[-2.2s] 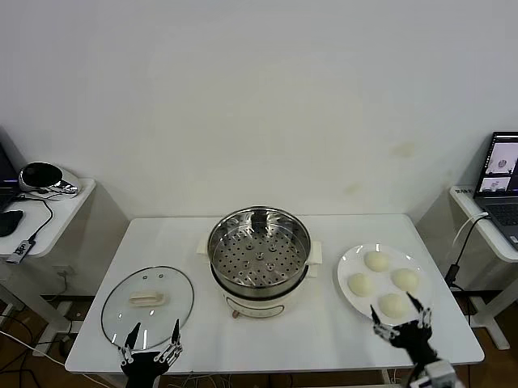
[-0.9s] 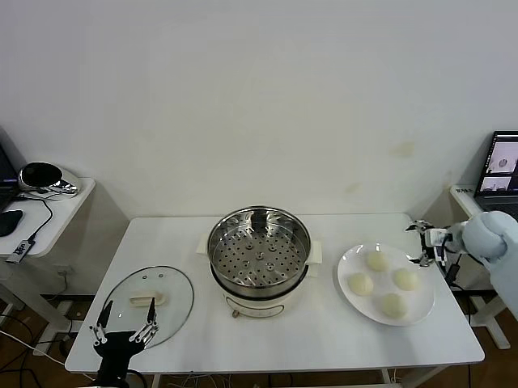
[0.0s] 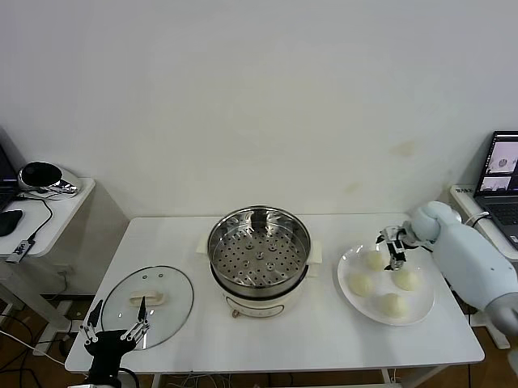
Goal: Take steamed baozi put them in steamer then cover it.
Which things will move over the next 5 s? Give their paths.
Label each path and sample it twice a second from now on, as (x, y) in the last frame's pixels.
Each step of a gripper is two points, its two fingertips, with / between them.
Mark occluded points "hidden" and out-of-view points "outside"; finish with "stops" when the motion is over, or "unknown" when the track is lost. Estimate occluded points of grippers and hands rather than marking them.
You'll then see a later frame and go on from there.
white baozi: (376, 260) (376, 260) (378, 257) (333, 235) (288, 213) (267, 212) (260, 225) (257, 233) stops
robot's left gripper: (100, 299)/(142, 296) (100, 299)/(142, 296) (100, 302)/(142, 298) (105, 300)/(146, 297) (99, 299)/(141, 296) (93, 296)/(135, 292) (92, 295)/(135, 291) (92, 294)/(135, 290) (92, 293)/(135, 289) (95, 290)/(138, 287) (91, 292)/(135, 289)
robot's right gripper: (376, 246)/(383, 271) (374, 250)/(379, 271) (377, 245)/(382, 262) (347, 200)/(354, 220) (275, 191)/(287, 210) (248, 216)/(266, 228) (249, 227)/(267, 236) (246, 228)/(271, 237) (263, 207)/(289, 224) (337, 219)/(353, 248) (369, 252)/(380, 282)

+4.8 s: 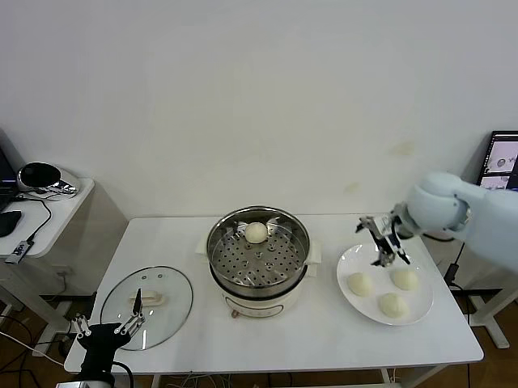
white baozi: (360, 284) (360, 284) (360, 284) (360, 284) (362, 278) (360, 244) (309, 216) (254, 230) (246, 238) (237, 246) (231, 253)
robot's left gripper: (94, 291)/(138, 288) (86, 292)/(131, 289) (82, 293)/(127, 289) (82, 294)/(127, 290) (83, 292)/(128, 288) (87, 290)/(132, 286) (89, 287)/(133, 283) (90, 284)/(134, 279) (90, 284)/(134, 279) (90, 282)/(134, 278) (95, 282)/(139, 279)
robot's right gripper: (362, 241)/(374, 272) (372, 262)/(381, 291) (360, 268)/(369, 296) (358, 275)/(365, 297) (365, 272)/(370, 290) (361, 227)/(365, 248) (296, 206)/(299, 228) (247, 224)/(250, 245) (232, 242)/(234, 262) (237, 227)/(241, 256) (299, 217)/(310, 247)

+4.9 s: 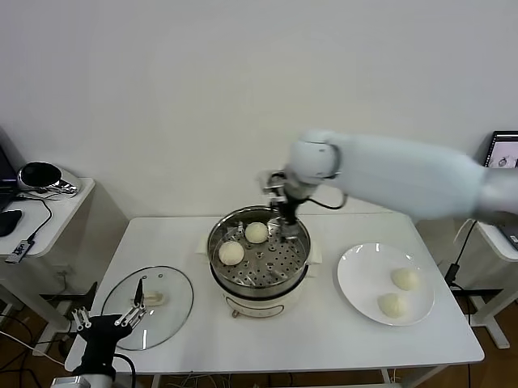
white baozi: (393, 305) (393, 305) (393, 305) (393, 305) (393, 305) (394, 298) (373, 247) (323, 219) (275, 246) (257, 265) (259, 272)
robot's left gripper: (94, 281)/(138, 278) (95, 287)/(139, 284) (93, 292)/(138, 288) (90, 293)/(136, 289) (87, 293)/(132, 289) (87, 292)/(132, 288) (89, 289)/(134, 286) (86, 288)/(132, 284) stops
robot's right gripper: (282, 215)/(291, 245) (358, 237)/(371, 268) (390, 270)/(403, 301) (396, 289)/(408, 319) (390, 295)/(400, 321) (390, 292)/(397, 312) (379, 241)/(385, 261) (307, 205)/(317, 225) (249, 240)/(267, 255) (247, 264)/(268, 273) (245, 266)/(273, 275)

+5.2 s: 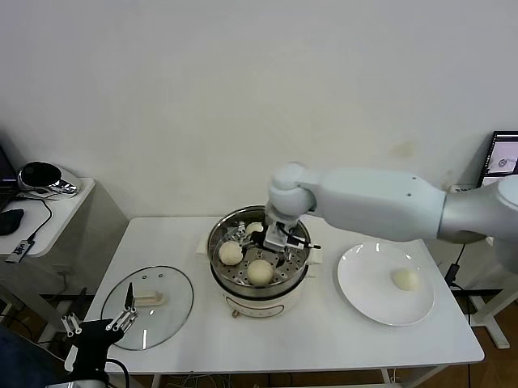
white baozi: (405, 279) (405, 279) (405, 279) (405, 279) (405, 279) (405, 275) (402, 253) (400, 231) (346, 213) (294, 225) (283, 239)
robot's left gripper: (83, 287)/(128, 282) (88, 282)/(133, 278) (94, 283)/(138, 280) (91, 286)/(136, 283) (87, 287)/(133, 284) (88, 288)/(133, 285) (87, 287)/(133, 284) (92, 284)/(137, 282) (99, 283)/(143, 281) (97, 282)/(141, 279) (97, 280)/(141, 277)
robot's right gripper: (246, 257)/(277, 269) (299, 224)/(321, 250) (376, 235)/(388, 266) (414, 254)/(422, 284) (411, 265)/(417, 292) (408, 270)/(412, 293) (410, 267)/(413, 285) (407, 232)/(410, 250) (342, 202)/(345, 223) (293, 219)/(296, 240) (290, 233)/(292, 252)

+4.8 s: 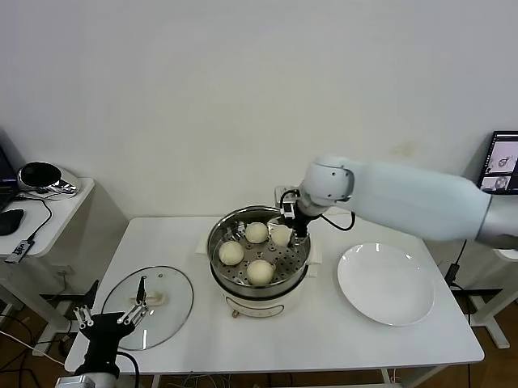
white baozi: (282, 235) (283, 244) stops
glass lid with cream handle: (147, 308) (147, 308) (147, 308) (147, 308) (147, 308) (147, 308) (147, 308) (147, 308) (147, 308) (147, 308) (138, 303)
robot's left gripper: (95, 279)/(140, 276) (97, 281)/(142, 277) (96, 281)/(141, 277) (93, 283)/(137, 279) (78, 293)/(122, 294) (86, 303)/(112, 321) (110, 299)/(121, 321) (126, 287)/(134, 309) (133, 270)/(141, 292) (139, 268)/(145, 285) (138, 273)/(140, 277)
robot's right gripper: (288, 228)/(290, 248) (288, 237)/(289, 256) (286, 223)/(288, 252) (283, 202)/(278, 234) (307, 180)/(284, 208) (386, 215)/(351, 225) (441, 257)/(402, 258) (466, 278)/(424, 276) (479, 288)/(434, 284) stops

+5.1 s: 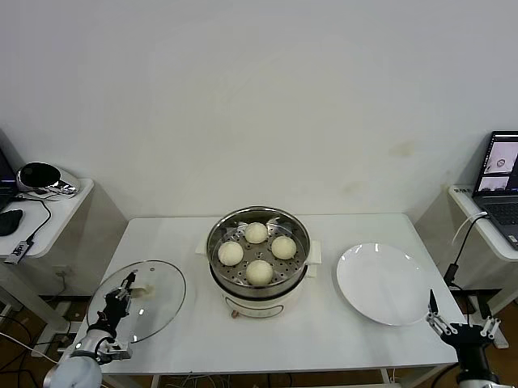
glass lid with cream handle: (136, 302) (115, 269) (165, 246) (216, 241) (238, 244) (258, 247) stops
robot's left gripper: (135, 271)/(136, 274) (108, 240)/(110, 242) (146, 209)/(148, 212) (219, 203)/(220, 206) (247, 205)/(248, 207) (256, 211)/(257, 213) (257, 212)/(258, 214) (255, 209)/(256, 221) (221, 220)/(237, 245) (165, 282)/(202, 295) (138, 330)/(177, 331)
robot's right gripper: (474, 289)/(430, 286) (463, 286)/(420, 284) (452, 284)/(409, 283) (443, 285)/(401, 284) (437, 286)/(396, 286) (435, 286)/(394, 287) (435, 287)/(394, 288) (434, 288)/(393, 289) (430, 288)/(388, 290) (404, 296)/(366, 302) (381, 315)/(345, 322)

